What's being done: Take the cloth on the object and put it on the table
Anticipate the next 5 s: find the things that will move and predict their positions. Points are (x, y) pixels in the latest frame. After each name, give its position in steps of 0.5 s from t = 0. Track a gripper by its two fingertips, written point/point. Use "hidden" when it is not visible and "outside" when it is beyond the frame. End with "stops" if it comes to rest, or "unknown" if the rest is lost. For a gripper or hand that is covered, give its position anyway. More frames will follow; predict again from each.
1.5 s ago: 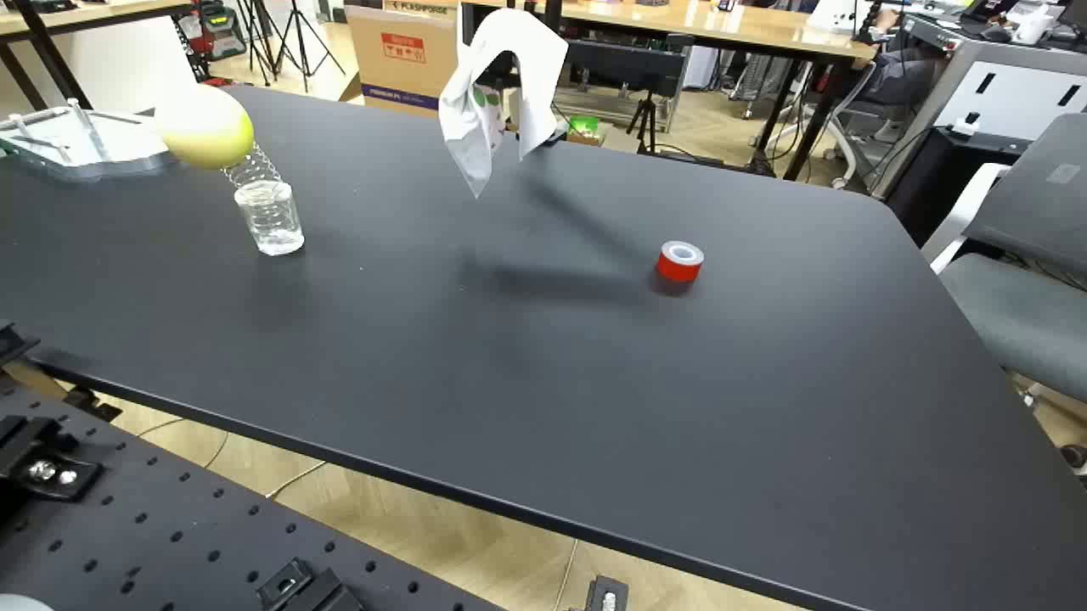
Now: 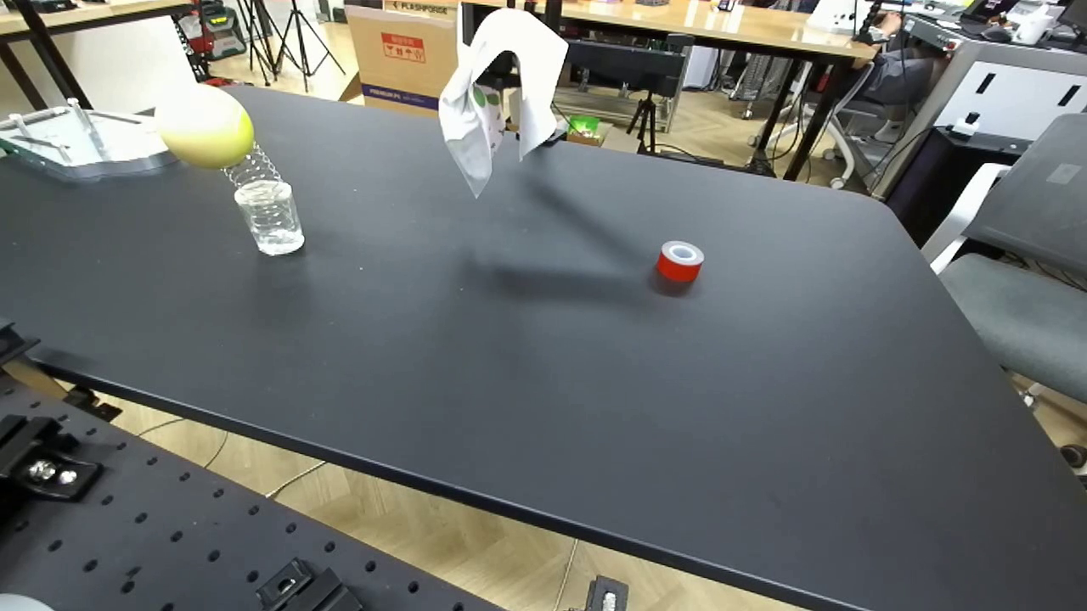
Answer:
black robot gripper: outside outside outside outside outside (478, 29)/(525, 21) (481, 23)/(514, 30) (482, 14)/(514, 22) (483, 8)/(518, 13) (492, 13)/(514, 18) (501, 15)/(508, 17)

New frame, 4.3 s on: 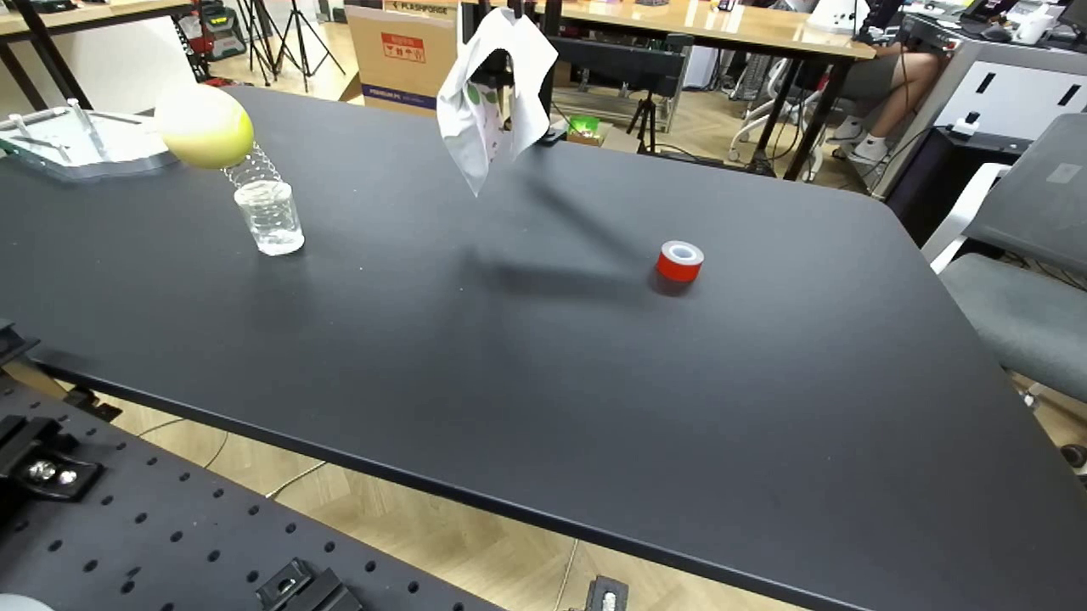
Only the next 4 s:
white cloth: (494, 90) (494, 85) (498, 46) (507, 7) (576, 9) (663, 44) (634, 106) (592, 188) (574, 244)
black robot gripper: (486, 12)/(518, 19) (500, 15)/(508, 17) outside outside outside outside outside (590, 8)/(619, 39) (579, 8)/(611, 39)

